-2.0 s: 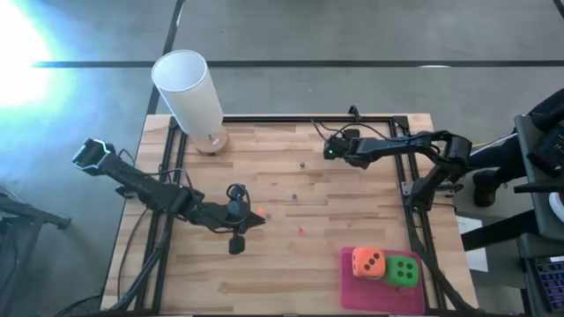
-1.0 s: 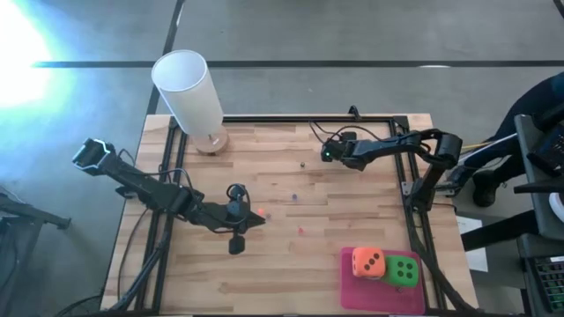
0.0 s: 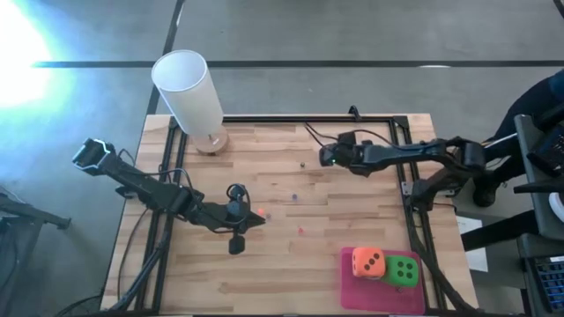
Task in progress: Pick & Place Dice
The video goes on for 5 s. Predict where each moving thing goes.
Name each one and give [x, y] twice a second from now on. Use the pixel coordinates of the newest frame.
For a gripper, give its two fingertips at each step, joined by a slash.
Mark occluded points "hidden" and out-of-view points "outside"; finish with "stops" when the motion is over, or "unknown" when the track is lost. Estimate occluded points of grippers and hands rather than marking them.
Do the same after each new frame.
robot's right gripper: [338, 145]/[340, 145] [330, 154]/[333, 153] [332, 162]/[335, 160] [332, 178]/[333, 176] [347, 228]/[345, 224] [370, 260]/[367, 257] [390, 278]/[386, 275] [390, 281]/[382, 275] [393, 283]/[385, 277] [370, 265]/[366, 260] [342, 233]/[342, 231]

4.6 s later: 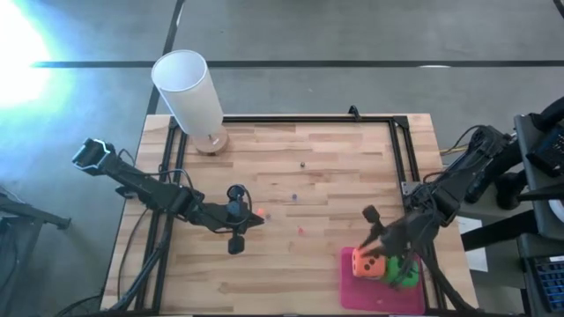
small orange die: [261, 212] [261, 212] [261, 212] hidden hidden hidden [273, 208] [274, 207] [274, 207] hidden hidden
small clear lilac die: [268, 216] [268, 216] [268, 216] [268, 216] [268, 216] hidden hidden hidden hidden hidden [293, 205]
robot's left gripper: [264, 220]/[264, 222] [264, 220]/[264, 222] [254, 218]/[254, 220] [254, 220]/[254, 221] [257, 210]/[258, 212] [270, 204]/[271, 205] [263, 209]/[264, 210] [265, 216]/[266, 217] [276, 216]/[277, 218] [290, 215]/[290, 216] [291, 209]/[291, 211]
robot's right gripper: [362, 257]/[359, 252] [339, 230]/[339, 229] [323, 223]/[323, 223] [317, 225]/[317, 225] stops

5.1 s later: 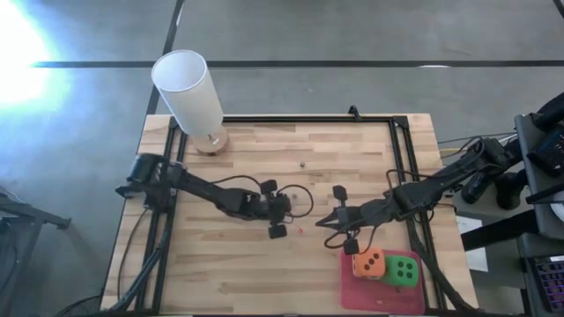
robot's left gripper: [288, 207]/[288, 209] [269, 201]/[270, 203] [260, 205]/[261, 207] stops
robot's right gripper: [316, 225]/[316, 225] [316, 224]/[316, 224] [307, 230]/[307, 230] [305, 230]/[305, 229] [301, 234]/[300, 226] [299, 233]/[299, 222] [300, 233]/[300, 224] [300, 230]/[300, 227] [302, 229]/[301, 226] [317, 240]/[317, 237] [338, 263]/[336, 260]

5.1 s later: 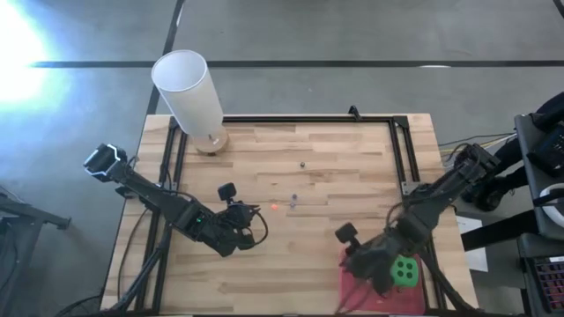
robot's right gripper: [343, 269]/[341, 266] [359, 284]/[356, 282] [362, 281]/[357, 276] [364, 279]/[360, 275] [363, 281]/[359, 277] [360, 279]/[355, 273] [344, 261]/[341, 256] [326, 234]/[325, 232] [324, 219]/[323, 217] [329, 202]/[329, 200] [329, 202]/[329, 200]

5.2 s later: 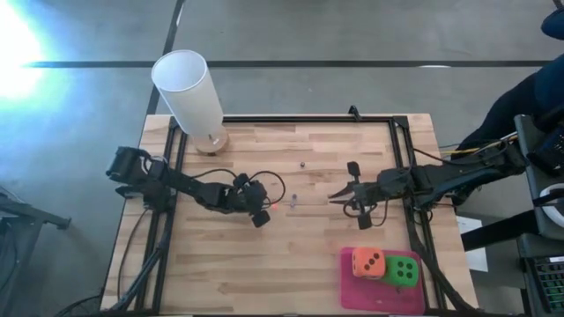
small orange die: [274, 207] [274, 207] [273, 206] [273, 207] [273, 209] [274, 211] [287, 209] hidden hidden [286, 209] [289, 209]
robot's left gripper: [265, 197]/[266, 198] [267, 197]/[268, 199] [269, 199]/[270, 201] [268, 203]/[269, 205] [269, 207]/[270, 209] [273, 210]/[274, 211] [283, 213]/[283, 215] [295, 213]/[295, 215] [298, 210]/[298, 212] [277, 208]/[278, 210] [285, 211]/[286, 213]

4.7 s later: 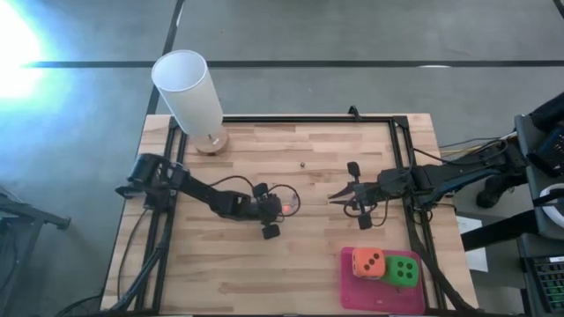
small orange die: [286, 209] [290, 209] [290, 208] [290, 205] [296, 203] [304, 201] [308, 200] stops
small clear lilac die: [293, 205] [293, 205] [293, 204] [294, 204] [301, 202] [309, 201] [314, 200] [314, 200] [314, 200] [314, 200] hidden
robot's left gripper: [280, 210]/[281, 212] [290, 211]/[291, 213] [287, 209]/[288, 211] [284, 206]/[284, 208] [292, 205]/[293, 206] [306, 201]/[306, 202] [301, 199]/[302, 201] [288, 198]/[289, 200] [279, 195]/[280, 197] stops
robot's right gripper: [329, 202]/[329, 200] [329, 202]/[329, 200] [329, 202]/[329, 200] [329, 202]/[329, 200] [329, 202]/[329, 200] [329, 202]/[329, 200] [330, 203]/[329, 200] [328, 201]/[327, 191] [320, 197]/[319, 189] [316, 202]/[315, 195] [312, 203]/[312, 197]

